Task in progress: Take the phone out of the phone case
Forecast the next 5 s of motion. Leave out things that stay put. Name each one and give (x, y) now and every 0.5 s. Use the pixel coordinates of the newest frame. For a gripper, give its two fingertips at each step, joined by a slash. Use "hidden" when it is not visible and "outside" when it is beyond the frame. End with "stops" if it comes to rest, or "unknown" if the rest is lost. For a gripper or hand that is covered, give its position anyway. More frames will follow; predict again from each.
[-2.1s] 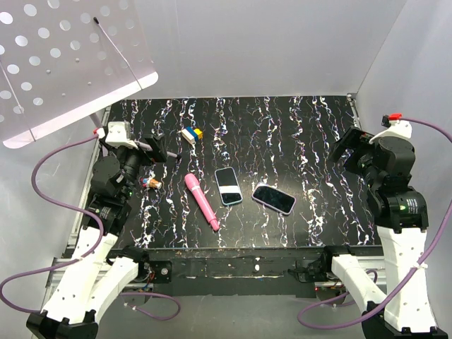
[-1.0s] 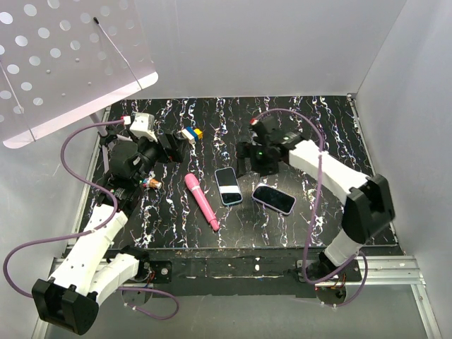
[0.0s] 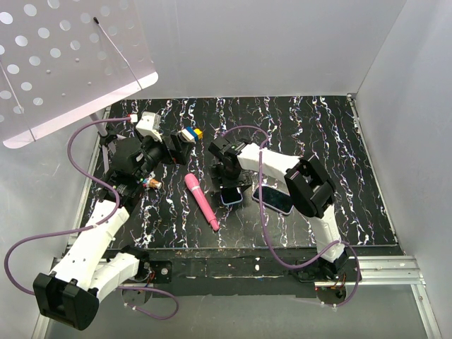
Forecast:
phone in light blue case: (228, 186) (231, 187) (237, 191) (238, 187) (237, 185) (234, 184) (234, 191) (233, 193) (229, 189) (232, 196) (233, 198)
robot's left gripper: (171, 138)/(194, 143) (171, 139)/(194, 144) (181, 142)/(203, 147) (199, 152)/(219, 155) (207, 170)/(223, 161) (219, 184)/(231, 168) (231, 185)/(237, 179) (233, 185)/(235, 184) (226, 178)/(228, 177) (238, 183)/(238, 183) (240, 187)/(241, 187)
robot's right gripper: (220, 196)/(241, 191) (223, 195)/(242, 192) (229, 199)/(247, 196) (229, 190)/(246, 192) (231, 188)/(245, 192) (229, 187)/(242, 190) (229, 197)/(241, 199) (229, 203)/(243, 201) (234, 213)/(245, 206) (238, 210)/(243, 202) (234, 207)/(234, 207)

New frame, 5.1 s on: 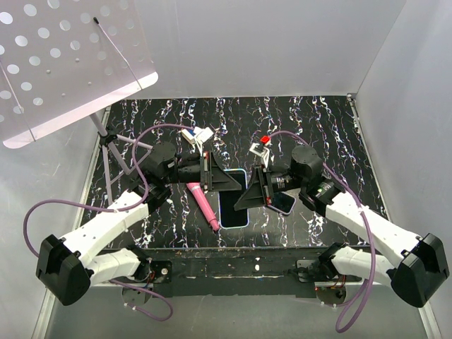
phone in light blue case: (233, 198) (236, 192) (241, 184) (242, 184) (242, 185) (242, 191) (243, 198) (243, 194) (247, 191) (250, 189) (253, 185)
robot's left gripper: (240, 186)/(241, 186) (222, 195)/(224, 194) (233, 203)/(233, 203) (234, 203)/(234, 203) (237, 200)/(237, 200) (237, 204)/(237, 204) (235, 214)/(235, 215) (235, 208)/(236, 212) (224, 203)/(226, 205) (231, 204)/(232, 204) (236, 204)/(235, 204)
robot's right gripper: (233, 207)/(233, 206) (236, 198)/(236, 197) (238, 191)/(238, 191) (238, 192)/(238, 192) (237, 191)/(238, 191) (242, 185)/(247, 182) (244, 194)/(244, 192) (243, 190)/(243, 189) (250, 183)/(249, 183) (250, 184)/(250, 184) (253, 179)/(252, 179)

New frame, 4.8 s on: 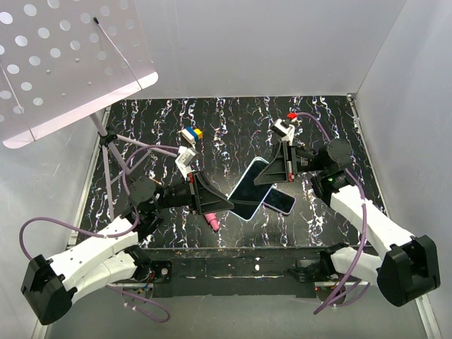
phone in light blue case: (251, 189) (254, 182) (256, 179) (255, 181) (254, 175) (254, 163) (254, 165) (254, 165) (257, 166) (264, 168) (264, 165)
robot's left gripper: (235, 205)/(235, 206) (238, 201)/(238, 202) (243, 203)/(242, 204) (240, 203)/(240, 205) (242, 199)/(242, 201) (234, 187)/(240, 201) (230, 183)/(231, 182) (235, 180)/(235, 179) (240, 185)/(241, 185) (250, 196)/(250, 198) (251, 185)/(253, 195)
robot's right gripper: (253, 182)/(252, 182) (253, 173)/(252, 173) (252, 169)/(251, 169) (251, 171)/(250, 171) (245, 164)/(244, 165) (249, 151)/(248, 152) (252, 152)/(252, 153) (252, 151)/(252, 152) (253, 154)/(253, 154) (256, 159)/(255, 160) (254, 149)/(253, 150)

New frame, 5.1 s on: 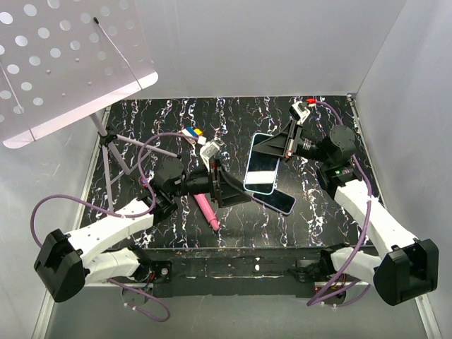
phone in light blue case: (263, 164) (261, 158) (261, 159) (262, 160) (266, 161) (269, 157) (268, 154) (267, 152) (265, 154) (263, 156) (261, 161)
robot's left gripper: (248, 189)/(251, 197) (248, 184)/(249, 186) (253, 181)/(254, 182) (255, 186)/(255, 187) (258, 193)/(257, 195) (261, 190)/(261, 191) (258, 184)/(258, 186) (258, 182)/(258, 183) (257, 183)/(256, 185) (253, 181)/(251, 185) (241, 174)/(243, 181)
robot's right gripper: (253, 147)/(253, 147) (254, 140)/(254, 141) (254, 141)/(254, 142) (254, 143)/(254, 144) (254, 146)/(254, 147) (257, 141)/(256, 141) (257, 137)/(256, 137) (257, 135)/(255, 136) (256, 137)/(254, 139) (253, 137)/(251, 140) (249, 144)/(247, 147)

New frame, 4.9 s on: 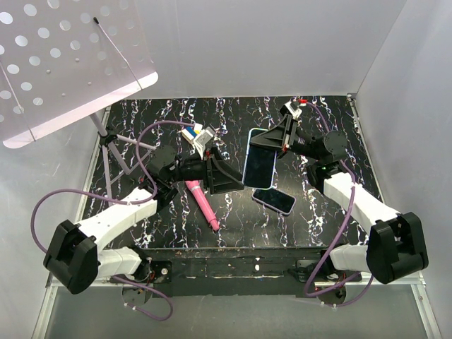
phone in light blue case: (261, 159) (262, 166) (261, 171) (261, 169) (259, 170) (248, 158) (245, 153) (244, 153) (240, 151) (236, 150) (223, 143)
robot's left gripper: (243, 177)/(244, 184) (238, 169)/(242, 173) (247, 167)/(248, 169) (258, 167)/(259, 167) (257, 168)/(258, 168) (245, 155)/(246, 155) (242, 152)/(242, 151) (242, 151)/(242, 150) (242, 147)/(242, 146) (232, 137)/(232, 135) (220, 139)/(220, 137)
robot's right gripper: (250, 140)/(248, 144) (248, 152)/(247, 154) (245, 154)/(245, 155) (244, 153)/(244, 154) (246, 152)/(249, 156) (256, 175)/(257, 176) (258, 181)/(257, 180) (255, 181)/(255, 180) (239, 189)/(239, 186) (244, 167)/(245, 166) (251, 178)/(256, 177)

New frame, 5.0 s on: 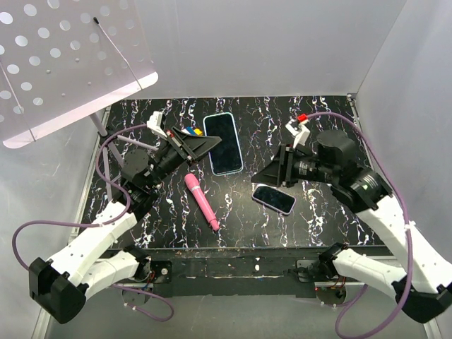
phone in light blue case: (223, 143) (219, 144) (219, 143) (219, 142) (221, 142) (226, 140) (237, 137) (240, 136) stops
robot's left gripper: (221, 138)/(220, 137) (216, 139)/(216, 138) (216, 139)/(216, 138) (217, 138)/(217, 137) (216, 137)/(216, 136) (224, 136)/(224, 135) (221, 159)/(227, 155) (236, 168)/(242, 167) (237, 165)/(244, 163) (238, 161)/(244, 159) (241, 158)/(246, 156)
robot's right gripper: (251, 178)/(256, 177) (240, 169)/(241, 171) (237, 165)/(238, 167) (236, 162)/(237, 165) (232, 159)/(234, 162) (232, 155)/(232, 155) (244, 152)/(244, 152) (246, 149)/(246, 149) stops

